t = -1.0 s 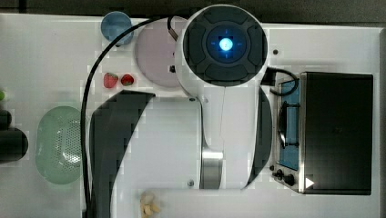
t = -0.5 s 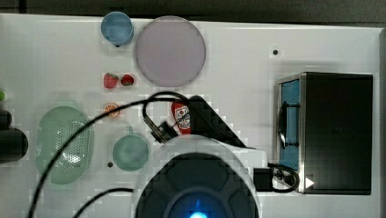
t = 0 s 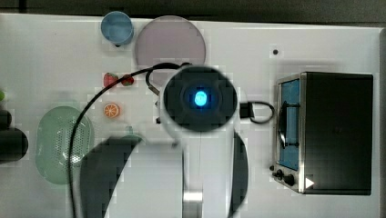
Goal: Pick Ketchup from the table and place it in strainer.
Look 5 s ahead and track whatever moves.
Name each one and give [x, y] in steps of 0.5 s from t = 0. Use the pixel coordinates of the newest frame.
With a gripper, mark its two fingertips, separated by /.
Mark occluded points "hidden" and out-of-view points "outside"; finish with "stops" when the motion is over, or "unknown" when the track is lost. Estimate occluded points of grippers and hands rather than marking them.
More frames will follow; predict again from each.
red ketchup bottle: hidden [183, 120] hidden hidden hidden hidden hidden hidden [118, 126] [62, 146] [53, 138]
gripper: [204, 138]/[173, 114] [212, 126]/[182, 118] [206, 114]/[178, 116] [198, 122]/[174, 126] [198, 124]/[175, 128] [196, 124]/[179, 127] [200, 123]/[180, 126] [188, 110]/[161, 110] [122, 129]/[98, 130] [70, 148]/[46, 149] [58, 144]/[35, 143]

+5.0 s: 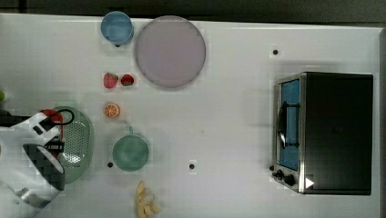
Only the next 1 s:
red ketchup bottle: [51, 139] [74, 135] [74, 137]
gripper: [57, 144]/[34, 143] [72, 144]/[42, 140] [80, 142]/[50, 137]

